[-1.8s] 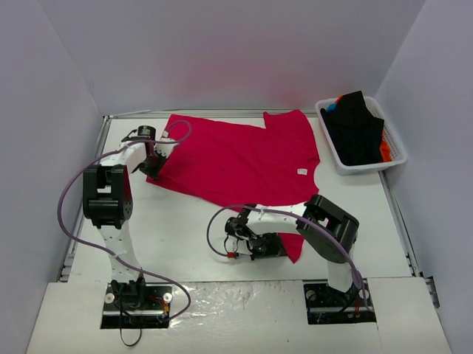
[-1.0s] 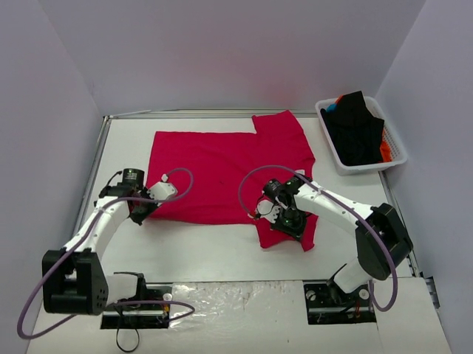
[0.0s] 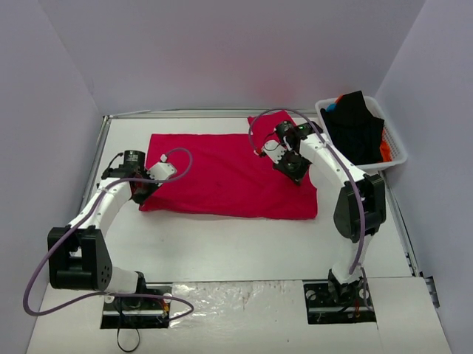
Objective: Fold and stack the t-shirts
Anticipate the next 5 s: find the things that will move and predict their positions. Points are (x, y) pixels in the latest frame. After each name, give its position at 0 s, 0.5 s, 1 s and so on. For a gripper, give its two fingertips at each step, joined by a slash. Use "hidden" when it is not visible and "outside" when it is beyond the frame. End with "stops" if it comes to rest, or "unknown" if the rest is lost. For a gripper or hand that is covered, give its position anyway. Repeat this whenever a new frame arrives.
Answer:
red t-shirt: (235, 173) (233, 167) (233, 167) (233, 167) (233, 167) (233, 167) (233, 167) (233, 167) (233, 167) (238, 176) (241, 186)
robot's left gripper: (142, 199)/(142, 199) (143, 190)/(143, 190) (144, 190)/(147, 193) (134, 171)/(142, 177) (146, 194)/(150, 200) (144, 212)/(146, 215) (142, 207)/(143, 208) (142, 206)/(142, 206) (143, 207)/(143, 207) (143, 217)/(143, 217) (137, 232)/(137, 232)
robot's right gripper: (298, 185)/(298, 185) (292, 157)/(292, 157) (286, 167)/(290, 162) (287, 145)/(294, 138) (299, 187)/(305, 180) (301, 198)/(308, 191) (301, 203)/(309, 194) (310, 210)/(318, 201) (314, 208)/(314, 208) (321, 215)/(321, 215) (331, 227)/(331, 227)

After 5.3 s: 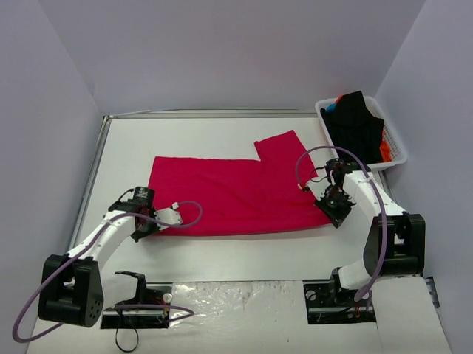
robot's left gripper: (136, 234)/(136, 234) (139, 207)/(140, 211) (153, 167)/(156, 171) (147, 150)/(152, 152) (155, 158)/(160, 160) (159, 162)/(159, 162) (157, 158)/(157, 158) (155, 158)/(155, 158) (155, 160)/(155, 160) (155, 162)/(155, 162) (157, 159)/(157, 159)
robot's right gripper: (336, 227)/(336, 227) (330, 221)/(340, 210) (312, 180)/(321, 171) (303, 181)/(311, 173) (302, 185)/(311, 178) (300, 174)/(310, 167) (291, 137)/(304, 129) (285, 126)/(300, 120) (282, 132)/(294, 129) (290, 132)/(291, 132) (292, 133)/(292, 133)

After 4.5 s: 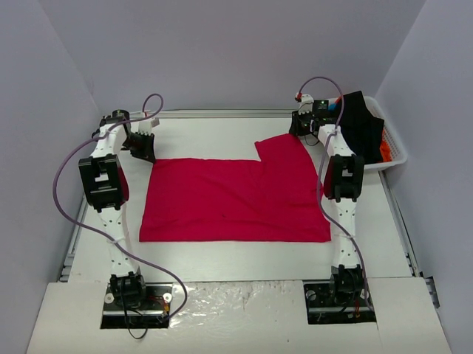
red t-shirt: (239, 195) (239, 193) (239, 191) (238, 196) (236, 201) (235, 206) stops
robot's left gripper: (155, 162)/(155, 162) (156, 161)/(156, 161) (159, 148)/(159, 148) (158, 166)/(158, 166) (154, 173)/(154, 173) (145, 181)/(145, 181) (143, 186)/(143, 186) (143, 198)/(146, 199) (138, 188)/(141, 190) stops
robot's right gripper: (289, 132)/(291, 131) (292, 133)/(292, 133) (299, 119)/(299, 119) (301, 141)/(301, 141) (306, 152)/(306, 152) (310, 173)/(310, 173) (319, 181)/(319, 181) (314, 205)/(320, 202) (307, 187)/(312, 183) (295, 190)/(297, 188) (295, 190)/(295, 190)

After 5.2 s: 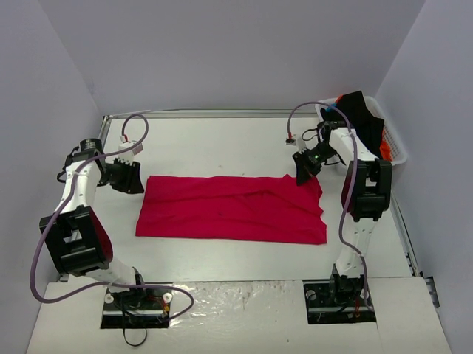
red t-shirt: (232, 209) (231, 209) (231, 209) (231, 209) (231, 209) (232, 209) (232, 209) (232, 209) (232, 207) (225, 200) (208, 190)
robot's left gripper: (138, 190)/(142, 192) (139, 191)/(143, 193) (141, 196)/(145, 198) (142, 197)/(146, 199) (144, 202)/(148, 203) (144, 202)/(148, 203) (135, 194)/(139, 195) (126, 204)/(131, 206) (124, 203)/(130, 205) (121, 202)/(127, 204) (117, 193)/(123, 195)
robot's right gripper: (296, 185)/(296, 185) (290, 199)/(290, 199) (290, 212)/(292, 209) (288, 219)/(291, 213) (286, 219)/(290, 213) (293, 194)/(298, 190) (295, 183)/(303, 176) (307, 213)/(307, 213) (305, 211)/(305, 211) (290, 169)/(290, 169) (255, 134)/(255, 134)

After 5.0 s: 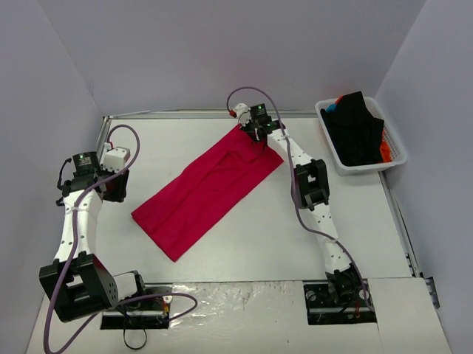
red t-shirt: (208, 190) (208, 190) (208, 189) (208, 187) (216, 181) (233, 172) (238, 173) stops
robot's left gripper: (117, 193)/(123, 195) (118, 188)/(124, 190) (118, 187)/(125, 189) (118, 188)/(126, 189) (116, 189)/(124, 190) (118, 193)/(126, 195) (120, 190)/(128, 191) (156, 195)/(162, 201) (170, 213)/(172, 220) (180, 222)/(181, 229) (186, 220)/(187, 227)
robot's right gripper: (255, 134)/(255, 134) (260, 122)/(260, 122) (263, 156)/(263, 156) (260, 169)/(260, 169) (257, 148)/(257, 148) (272, 130)/(272, 130) (276, 138)/(277, 137) (264, 171)/(271, 161) (296, 205)/(306, 198) (300, 207)/(311, 201) (300, 209)/(311, 204)

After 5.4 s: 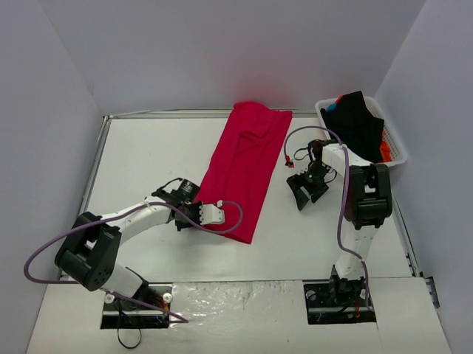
red t-shirt: (239, 174) (245, 175) (243, 177) (243, 177) (243, 177) (243, 177) (243, 177) (243, 177) (244, 176) (247, 175) (253, 175)
robot's left gripper: (189, 224)/(189, 224) (203, 224)/(203, 224) (194, 229)/(194, 229) (199, 233)/(199, 233) (198, 231)/(198, 231) (202, 229)/(202, 229) (201, 227)/(201, 227) (199, 227)/(199, 227) (198, 227)/(198, 227) (197, 226)/(197, 226) (196, 232)/(196, 232)
robot's right gripper: (300, 209)/(311, 204) (294, 207)/(303, 200) (278, 220)/(283, 208) (264, 232)/(266, 217) (261, 231)/(264, 217) (265, 228)/(268, 213) (262, 243)/(262, 228) (257, 248)/(256, 233) (254, 249)/(253, 236) (259, 237)/(259, 237) (278, 233)/(278, 233)

